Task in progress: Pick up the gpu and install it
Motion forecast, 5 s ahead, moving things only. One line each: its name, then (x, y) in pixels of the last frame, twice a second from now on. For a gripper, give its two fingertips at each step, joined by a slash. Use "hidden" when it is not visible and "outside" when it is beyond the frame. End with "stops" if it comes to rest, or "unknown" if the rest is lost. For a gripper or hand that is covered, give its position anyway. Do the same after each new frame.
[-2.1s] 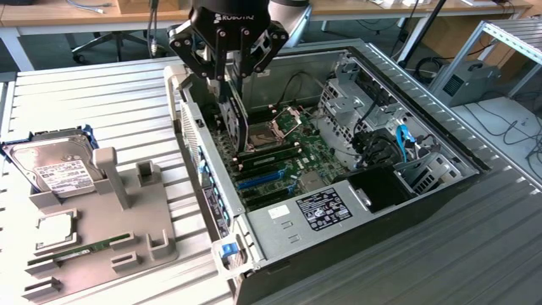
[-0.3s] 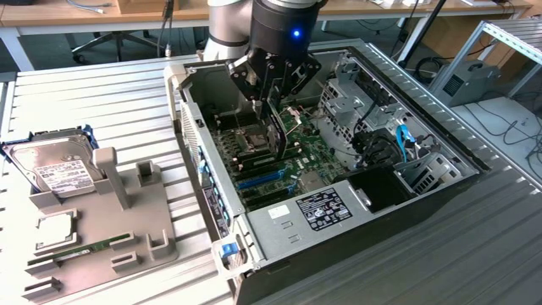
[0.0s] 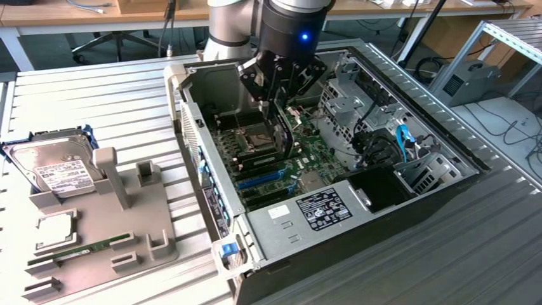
graphics card with black fan: (279, 119) (283, 118) (287, 117) (290, 117) (292, 116) (295, 116) (298, 115) (300, 114) stops
gripper: (279, 113)/(269, 114) (283, 112)/(274, 114) (288, 112)/(278, 113) (291, 111)/(282, 113) (294, 111)/(286, 113) (298, 111)/(289, 112) (301, 111)/(292, 112) (304, 110)/(295, 112) stops

